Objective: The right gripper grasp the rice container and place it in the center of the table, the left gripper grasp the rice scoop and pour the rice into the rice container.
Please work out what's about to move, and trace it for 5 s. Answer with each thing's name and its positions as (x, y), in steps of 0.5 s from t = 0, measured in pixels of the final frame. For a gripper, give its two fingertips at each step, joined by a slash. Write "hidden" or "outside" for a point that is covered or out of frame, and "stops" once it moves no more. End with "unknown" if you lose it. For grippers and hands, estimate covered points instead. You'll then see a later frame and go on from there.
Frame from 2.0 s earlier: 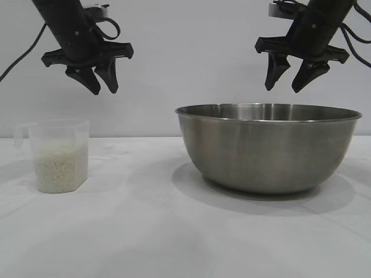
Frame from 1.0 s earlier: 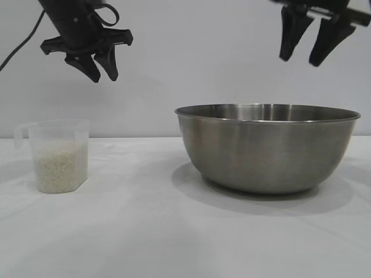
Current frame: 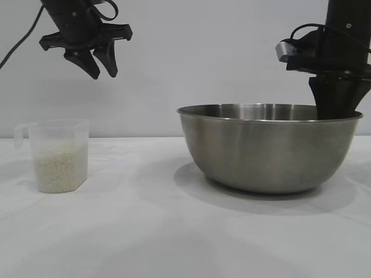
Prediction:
stainless steel bowl: (270, 147) (240, 150) (212, 152) stops
left gripper: (96, 79)/(114, 77) (96, 78)/(114, 76) (96, 78)/(114, 76) (96, 78)/(114, 76) (95, 77)/(113, 75) (94, 71)/(112, 70) (94, 66)/(112, 64) (92, 50)/(110, 48) (81, 14)/(100, 15) (41, 11)/(48, 4) (5, 49)/(6, 42)
right gripper: (330, 133)/(341, 133) (299, 134)/(308, 134) (270, 114)/(286, 115) (270, 46)/(306, 47) (337, 43)/(370, 35) outside outside outside outside outside outside

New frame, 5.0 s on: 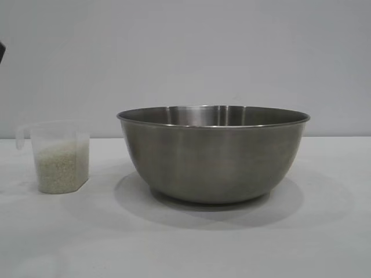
clear plastic measuring cup: (57, 155) (57, 155) (57, 155) (57, 155) (59, 155) (66, 152) (104, 60) (133, 31) (138, 35) (146, 48) (154, 75)
left gripper: (2, 53)/(3, 46) (1, 132)/(3, 125) (5, 175)/(5, 167) (21, 168)/(23, 157) (35, 159)/(37, 145) (53, 145)/(57, 134) (80, 61)/(85, 51) (137, 2)/(138, 2) (151, 7)/(152, 2) (165, 21)/(166, 13) (176, 49)/(177, 41)

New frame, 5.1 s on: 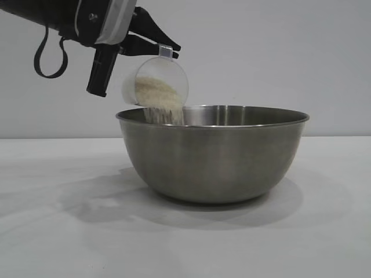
clear plastic measuring cup: (155, 81) (158, 87) (163, 93) (165, 85) (165, 85) (173, 71) (170, 42) (128, 51) (80, 101) (61, 143) (61, 156)
left gripper: (178, 56)/(180, 48) (182, 61)/(185, 53) (190, 66)/(194, 58) (194, 61)/(200, 53) (197, 62)/(202, 54) (191, 45)/(194, 37) (164, 18)/(165, 7) (116, 36)/(120, 24) (70, 87)/(73, 76) (46, 132)/(50, 119) (32, 157)/(37, 143)

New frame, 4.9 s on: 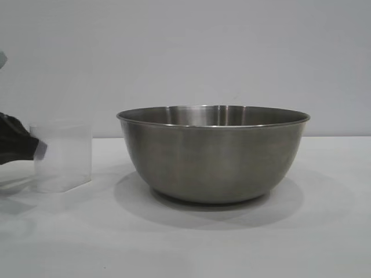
left gripper: (36, 156)/(40, 142) (21, 160)/(27, 147) outside outside outside outside outside outside outside outside outside

